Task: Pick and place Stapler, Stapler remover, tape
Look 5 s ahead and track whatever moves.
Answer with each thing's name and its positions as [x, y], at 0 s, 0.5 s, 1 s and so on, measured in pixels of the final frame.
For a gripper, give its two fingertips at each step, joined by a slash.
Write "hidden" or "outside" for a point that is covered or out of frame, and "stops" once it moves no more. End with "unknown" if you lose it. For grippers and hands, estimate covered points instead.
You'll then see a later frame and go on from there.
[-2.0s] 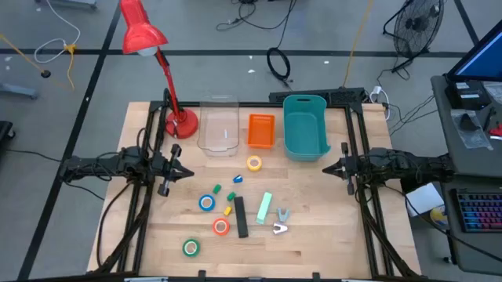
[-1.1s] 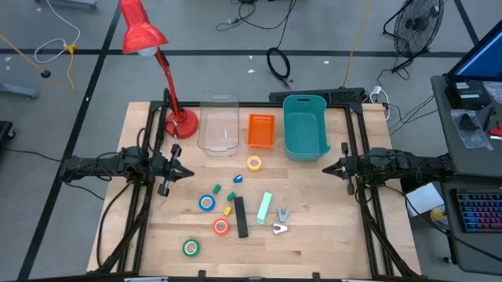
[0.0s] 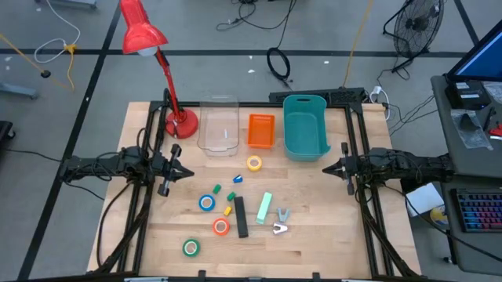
robot's left gripper: [195, 175]/[194, 176] [194, 175]/[194, 176] [195, 175]/[194, 176] [195, 175]/[194, 176] [196, 166]/[196, 167] [183, 150]/[182, 151] [148, 135]/[147, 136] [187, 162]/[186, 163] [204, 176]/[205, 177] [201, 202]/[201, 203] [207, 211]/[208, 212]
robot's right gripper: [324, 171]/[324, 171] [324, 171]/[324, 171] [323, 170]/[323, 170] [345, 137]/[345, 137] [352, 122]/[352, 122] [334, 133]/[334, 133] [271, 173]/[271, 173] [269, 181]/[269, 181] [273, 190]/[273, 190] [281, 204]/[281, 203] [289, 194]/[289, 194]

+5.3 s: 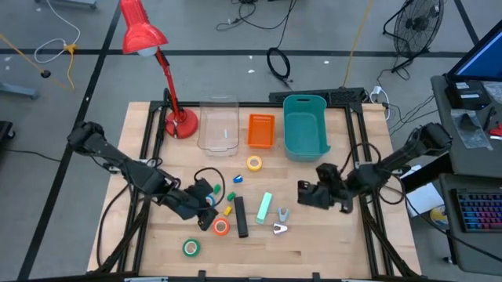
light blue staple remover: [283, 215] [283, 215] [283, 215] hidden [283, 215] [283, 215] [283, 216] [282, 216] [276, 207] [264, 179] [261, 141]
robot's left gripper: [219, 214]/[219, 214] [223, 213]/[223, 213] [204, 222]/[204, 223] [196, 224]/[196, 225] [193, 219]/[193, 220] [192, 217]/[192, 218] stops
robot's right gripper: [298, 202]/[298, 202] [290, 209]/[291, 207] [286, 229]/[293, 227] [280, 221]/[287, 219] [286, 210]/[294, 209] [283, 209]/[289, 208] [286, 213]/[289, 212] [288, 210]/[288, 209] [279, 208]/[279, 208] [270, 173]/[270, 173] [268, 130]/[268, 130]

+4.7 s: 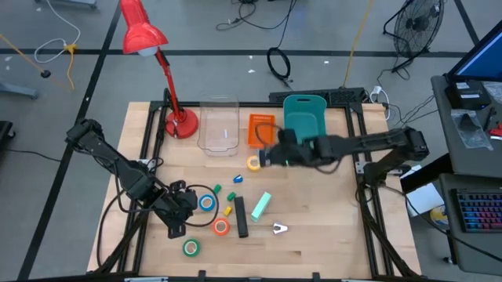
light blue staple remover: [261, 159] [261, 129] hidden hidden hidden [260, 137] stops
robot's left gripper: [193, 215]/[193, 216] [191, 217]/[191, 218] [187, 219]/[187, 220] [182, 222]/[182, 223] [183, 221]/[183, 223] [188, 215]/[189, 216] [197, 210]/[198, 211] [227, 213]/[227, 214] [249, 227]/[249, 228] [255, 232]/[255, 233] [241, 238]/[242, 239]
robot's right gripper: [268, 152]/[268, 152] [267, 127]/[267, 127] [266, 136]/[266, 136] [268, 135]/[268, 135] [257, 134]/[263, 134] [230, 109]/[233, 108] [241, 212]/[241, 207] [288, 237]/[293, 233] [306, 237]/[311, 233] [296, 241]/[299, 235] [288, 223]/[290, 216]

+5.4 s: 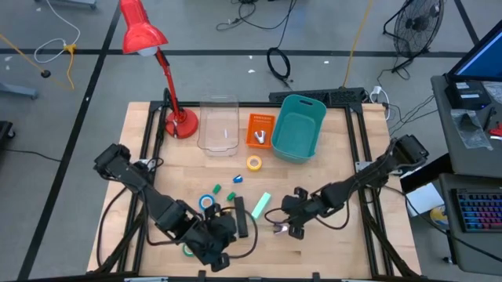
lavender staple remover: [280, 229] [280, 229] [280, 229] [280, 229] [280, 229] [276, 226] [267, 219] [266, 210] [265, 202] [261, 197] [258, 193]
robot's left gripper: [236, 240]/[236, 241] [234, 240]/[235, 241] [234, 239]/[234, 240] [234, 239]/[234, 240] [234, 239]/[234, 240] [234, 239]/[234, 241] [232, 215]/[233, 217] [229, 215]/[229, 216] [239, 198]/[238, 202] [244, 189]/[243, 196] [245, 187]/[244, 195]
robot's right gripper: [284, 221]/[286, 214] [280, 226]/[281, 220] [280, 225]/[281, 221] [279, 224]/[280, 220] [278, 226]/[279, 221] [276, 223]/[276, 223] [267, 212]/[267, 212] [270, 197]/[270, 197] [269, 193]/[269, 193] [267, 184]/[267, 184] [263, 181]/[263, 181]

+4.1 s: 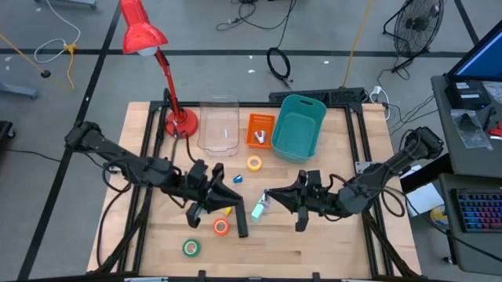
lavender staple remover: [264, 201] [261, 197] [257, 193] [255, 188] [254, 187] [253, 185] [253, 185] [253, 185] [250, 181] [241, 172] [243, 155]
robot's left gripper: [241, 199]/[239, 205] [244, 189]/[243, 197] [246, 187]/[245, 194] [247, 184]/[246, 191] [247, 184]/[246, 191] [247, 184]/[246, 191] [251, 184]/[250, 190] [251, 184]/[250, 191] [250, 189]/[250, 190] [244, 187]/[244, 187] [239, 149]/[239, 149]
robot's right gripper: [269, 191]/[269, 191] [266, 184]/[266, 184] [263, 180]/[263, 180] [259, 181]/[259, 181] [259, 179]/[259, 179] [258, 177]/[258, 177] [258, 177]/[258, 177] [258, 177]/[258, 177] [258, 177]/[258, 177] [258, 184]/[258, 181] [263, 205]/[263, 197]

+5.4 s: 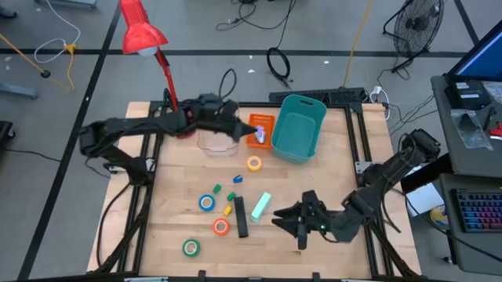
lavender staple remover: [260, 132] [268, 120] [267, 123] [263, 126] stops
robot's left gripper: [258, 129]/[258, 129] [267, 117]/[267, 117] [267, 120]/[267, 120] [262, 121]/[262, 121] [260, 121]/[260, 121] [260, 121]/[260, 121] [259, 122]/[259, 122] [259, 122]/[260, 122] [259, 123]/[260, 123] [258, 123]/[263, 124] [269, 127]/[273, 128]
robot's right gripper: [272, 219]/[274, 213] [282, 208]/[284, 205] [286, 199]/[288, 196] stops

